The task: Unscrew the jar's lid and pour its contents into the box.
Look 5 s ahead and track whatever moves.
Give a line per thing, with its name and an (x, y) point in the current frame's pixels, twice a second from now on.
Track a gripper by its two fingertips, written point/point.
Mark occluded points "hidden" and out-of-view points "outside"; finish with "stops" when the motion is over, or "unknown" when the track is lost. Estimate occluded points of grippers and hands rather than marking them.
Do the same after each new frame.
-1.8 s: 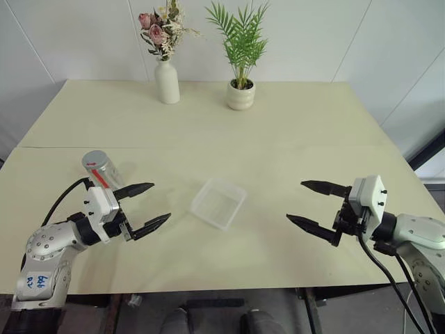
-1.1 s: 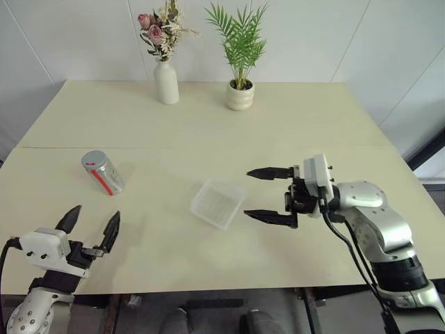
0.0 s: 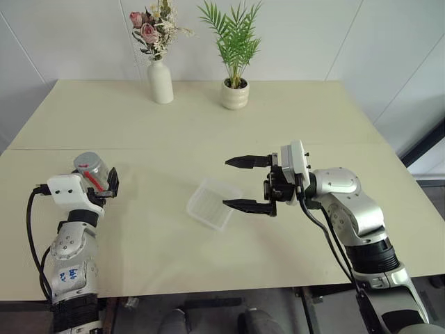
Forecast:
silver jar with red stripe: (98, 176) (99, 176) (153, 169) (194, 164) (202, 164) (207, 168) (213, 179) (214, 190) (210, 195) (205, 192) (200, 191)
gray lid with red mark: (87, 162) (90, 162) (147, 153) (191, 148) (200, 147) (206, 150) (212, 159) (214, 170) (210, 175) (203, 173) (197, 171)
left gripper: (76, 170)/(114, 167) (83, 166)/(108, 164) (142, 154)/(164, 160) (186, 146)/(205, 161) (193, 145)/(210, 163) (199, 148)/(216, 169) (208, 155)/(223, 180) (212, 165)/(224, 193) (209, 171)/(218, 200) (202, 169)/(213, 196) (196, 168)/(208, 192)
right gripper: (225, 163)/(222, 202) (227, 163)/(223, 201) (206, 147)/(197, 184) (193, 131)/(177, 164) (201, 130)/(181, 159) (203, 134)/(186, 161) (204, 144)/(197, 171) (200, 156)/(203, 184) (195, 162)/(204, 195) (196, 150)/(203, 189) (192, 141)/(188, 181)

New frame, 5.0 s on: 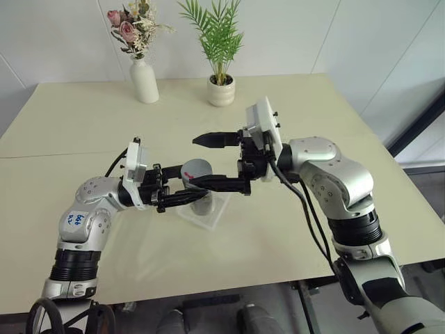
right gripper: (192, 141)/(188, 181) (190, 145)/(183, 181) (194, 146)/(187, 181) (213, 138)/(205, 171) (221, 134)/(214, 167) (205, 141)/(199, 177) (192, 146)/(185, 180) (200, 147)/(192, 179) (221, 145)/(212, 174) (243, 143)/(232, 169) (209, 144)/(199, 175)

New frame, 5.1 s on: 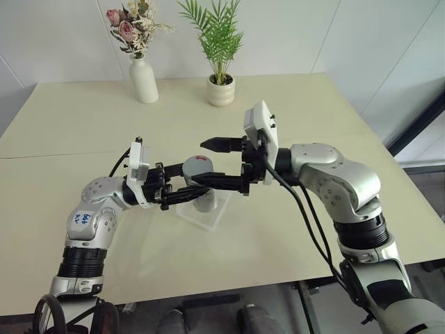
gray lid with red mark: (198, 168) (198, 168) (198, 167) (197, 167) (197, 168) (198, 166) (198, 167) (198, 167) (199, 167) (198, 167) (197, 145)
right gripper: (200, 145)/(191, 177) (192, 147)/(183, 179) (195, 146)/(186, 178) (208, 145)/(199, 177) (227, 138)/(217, 166) (247, 136)/(236, 161) (207, 143)/(199, 175) (201, 147)/(193, 177) (194, 151)/(188, 179) (191, 154)/(185, 180) (187, 131)/(182, 159)

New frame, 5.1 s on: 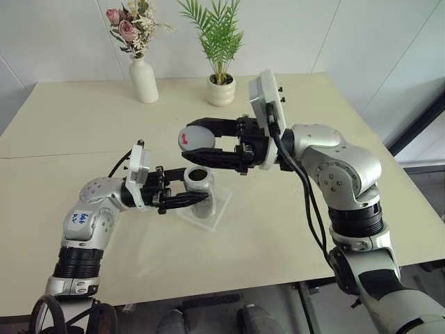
silver jar with red stripe: (200, 191) (192, 186) (188, 184) (185, 180) (173, 174) (161, 168) (153, 154) (175, 149) (216, 127) (207, 126) (216, 138)
gray lid with red mark: (197, 140) (273, 141) (288, 173) (297, 199) stops
left gripper: (198, 172)/(209, 195) (190, 168)/(201, 191) (186, 165)/(198, 187) (183, 163)/(195, 182) (171, 156)/(184, 177) (159, 150)/(173, 171) (149, 137)/(165, 159) (174, 143)/(188, 155) (219, 148)/(232, 134) (212, 147)/(224, 134) (217, 156)/(228, 154)
right gripper: (186, 125)/(181, 154) (268, 130)/(259, 148) (288, 161)/(275, 176) (305, 186)/(286, 199) (282, 181)/(271, 203) (259, 175)/(256, 207) (250, 169)/(250, 204) (252, 165)/(248, 198) (253, 159)/(247, 190) (254, 149)/(245, 180) (253, 146)/(244, 177)

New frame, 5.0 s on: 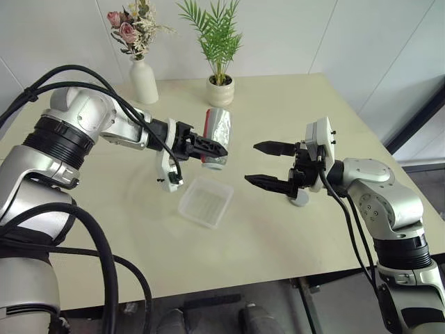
silver jar with red stripe: (216, 138) (188, 138) (155, 130) (122, 122) (113, 164) (169, 104) (208, 146) (201, 134) (195, 121) (220, 122) (215, 112)
left gripper: (217, 156)/(228, 154) (186, 144)/(201, 148) (149, 123)/(169, 133) (113, 102)/(137, 119) (102, 151)/(124, 152) (185, 116)/(179, 87) (204, 159)/(220, 159) (201, 148)/(215, 145) (199, 138)/(211, 130) (224, 141)/(234, 138) (217, 134)/(225, 134)
right gripper: (253, 146)/(244, 177) (253, 148)/(244, 178) (253, 150)/(244, 180) (253, 152)/(245, 182) (256, 162)/(250, 193) (255, 159)/(248, 191) (250, 147)/(240, 176) (249, 149)/(240, 178) (249, 151)/(240, 180) (243, 147)/(234, 175) (242, 145)/(234, 173)

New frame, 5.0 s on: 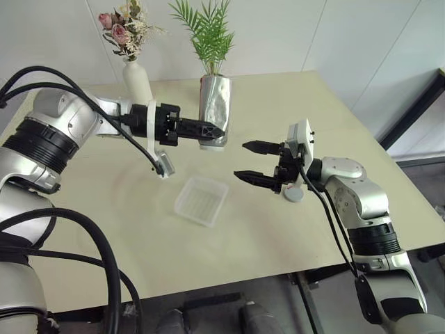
silver jar with red stripe: (215, 112) (205, 134) (207, 130) (201, 96) (182, 99) (138, 105) (101, 152) (84, 177) (81, 180) (76, 182) (75, 182)
left gripper: (217, 134)/(225, 134) (205, 152)/(213, 154) (208, 148)/(216, 149) (206, 118)/(214, 116) (192, 119)/(197, 108) (147, 119)/(153, 99) (93, 149)/(112, 141) (68, 167)/(93, 164) (61, 169)/(94, 166) (47, 161)/(92, 161) (32, 139)/(81, 149)
right gripper: (242, 145)/(234, 173) (246, 150)/(238, 177) (248, 153)/(241, 180) (246, 158)/(240, 185) (246, 160)/(239, 187) (247, 163)/(240, 190) (247, 165)/(240, 193) (246, 167)/(240, 196) (245, 171)/(239, 200) (245, 174)/(239, 204) (248, 174)/(243, 203)

